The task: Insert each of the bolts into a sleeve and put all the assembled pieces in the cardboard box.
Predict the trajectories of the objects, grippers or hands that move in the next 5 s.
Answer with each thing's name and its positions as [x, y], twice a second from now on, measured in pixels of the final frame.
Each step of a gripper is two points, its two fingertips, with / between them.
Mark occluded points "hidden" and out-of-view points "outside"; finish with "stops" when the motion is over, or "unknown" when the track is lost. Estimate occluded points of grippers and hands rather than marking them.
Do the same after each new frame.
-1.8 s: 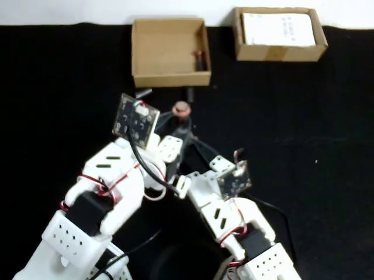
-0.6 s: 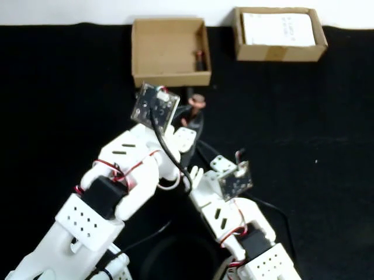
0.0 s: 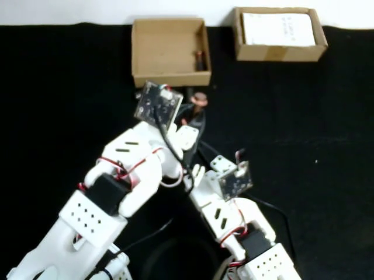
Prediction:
copper bolt: [198, 108] [196, 122] [194, 135] [199, 117] [209, 78] [203, 53] [195, 49] hidden [166, 52] [146, 50] [144, 50]
dark metal sleeve: hidden hidden hidden hidden [212, 68] [203, 58] [194, 53] hidden [165, 54] [146, 51] [144, 51]
left gripper: [192, 105]/[205, 111] [188, 118]/[206, 128] [184, 131]/[208, 144] [157, 133]/[179, 145] [113, 128]/[131, 134] [93, 141]/[108, 143] [99, 158]/[112, 159] [103, 164]/[115, 166] [102, 163]/[114, 165] [86, 166]/[99, 165] [81, 166]/[94, 165]
right gripper: [183, 145]/[195, 138] [185, 143]/[197, 136] [187, 141]/[198, 134] [192, 117]/[206, 112] [200, 79]/[216, 75] [195, 53]/[209, 51] [188, 49]/[201, 46] [188, 40]/[207, 40] [191, 34]/[214, 31] [200, 48]/[224, 46] [194, 72]/[215, 70]

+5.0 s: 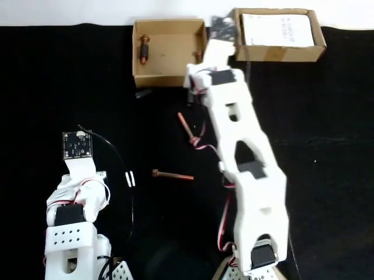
left gripper: [81, 166]/[94, 165] [81, 166]/[94, 165] [81, 166]/[94, 165] [81, 166]/[94, 165] [81, 166]/[94, 165] [81, 166]/[94, 165] [81, 166]/[94, 165] [79, 164]/[93, 163] [105, 154]/[119, 156] [138, 154]/[152, 159] [147, 158]/[163, 165]
right gripper: [194, 72]/[215, 70] [183, 92]/[203, 91] [185, 93]/[204, 91] [187, 96]/[203, 94] [187, 102]/[201, 100] [188, 106]/[198, 103] [188, 106]/[198, 103] [194, 107]/[204, 105] [231, 95]/[240, 95] [250, 94]/[260, 95] [253, 94]/[263, 95]

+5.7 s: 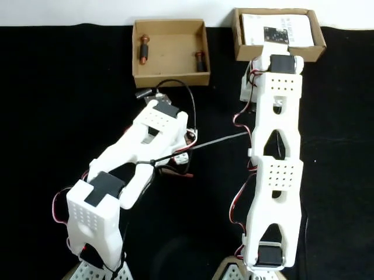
copper bolt: [173, 173] [166, 174] [160, 175] [153, 177] [153, 176] [152, 175] hidden hidden hidden [138, 82] [149, 74]
dark metal sleeve: hidden hidden hidden hidden hidden hidden hidden [261, 140] hidden [183, 128] [173, 135]
left gripper: [151, 164]/[169, 172] [147, 162]/[164, 169] [143, 160]/[158, 165] [139, 158]/[153, 162] [141, 158]/[153, 161] [142, 158]/[154, 161] [136, 155]/[146, 157] [123, 149]/[134, 152] [119, 111]/[132, 115] [130, 77]/[147, 81] [141, 70]/[158, 72]
right gripper: [254, 94]/[263, 95] [254, 94]/[263, 95] [254, 94]/[263, 95] [254, 94]/[263, 95] [254, 94]/[263, 95] [254, 94]/[263, 95] [255, 110]/[265, 111] [257, 138]/[267, 139] [219, 147]/[231, 145] [178, 130]/[189, 125] [171, 136]/[182, 131]

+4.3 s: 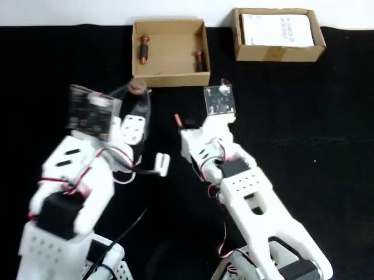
copper bolt: [138, 92] [138, 66] [166, 85] [189, 99] [196, 102] [187, 104] [184, 102] [186, 96] [187, 101] [186, 104] [188, 97]
dark metal sleeve: [190, 124] [173, 135] hidden hidden hidden hidden hidden hidden hidden hidden hidden
left gripper: [130, 87]/[146, 92] [129, 62]/[148, 63] [158, 81]/[174, 84] [182, 94]/[197, 100] [190, 97]/[205, 103] [180, 99]/[194, 105] [176, 98]/[191, 104] [178, 92]/[194, 97] [180, 97]/[195, 103] [179, 100]/[194, 106] [153, 94]/[172, 99]
right gripper: [185, 125]/[196, 121] [167, 138]/[178, 132] [177, 134]/[188, 128] [181, 132]/[193, 126] [178, 134]/[189, 128] [178, 134]/[189, 128] [178, 134]/[189, 128] [178, 134]/[189, 128] [178, 134]/[189, 128] [178, 134]/[189, 129] [180, 117]/[193, 112]

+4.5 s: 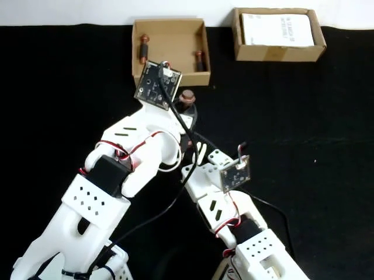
copper bolt: [186, 104] [188, 97] [191, 90] [191, 76] [185, 34] [183, 41] [183, 47] [179, 52] [176, 54] stops
dark metal sleeve: hidden hidden hidden [191, 81] [185, 37] [183, 44] [183, 50] [179, 51] [176, 52] stops
left gripper: [179, 100]/[194, 106] [153, 94]/[172, 99] [127, 89]/[151, 93] [104, 91]/[129, 94] [90, 121]/[108, 123] [98, 150]/[113, 152] [93, 150]/[108, 151] [91, 149]/[106, 150] [104, 134]/[120, 135] [103, 118]/[118, 115] [76, 119]/[90, 113]
right gripper: [178, 134]/[189, 129] [180, 117]/[193, 112] [183, 99]/[196, 96] [184, 77]/[198, 74] [178, 34]/[192, 31] [176, 41]/[190, 38] [177, 48]/[191, 45] [179, 53]/[198, 49] [202, 59]/[223, 55] [194, 78]/[215, 73] [146, 93]/[166, 86]

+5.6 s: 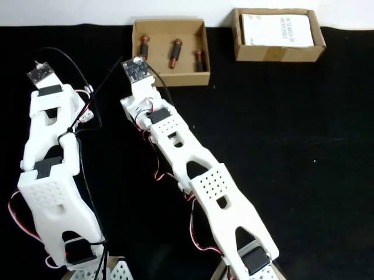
left gripper: [69, 121]/[83, 114] [69, 121]/[83, 114] [69, 121]/[83, 114] [69, 121]/[83, 114] [69, 121]/[83, 114] [70, 122]/[84, 115] [71, 122]/[85, 117] [71, 122]/[85, 117] [71, 122]/[85, 117] [71, 122]/[85, 117] [97, 118]/[111, 115]
right gripper: [130, 99]/[147, 90] [141, 94]/[157, 87] [148, 107]/[161, 101] [157, 124]/[167, 120] [158, 131]/[168, 126] [162, 148]/[172, 143] [165, 170]/[175, 165] [160, 175]/[172, 168] [162, 175]/[175, 168] [170, 174]/[182, 168] [232, 133]/[246, 131]

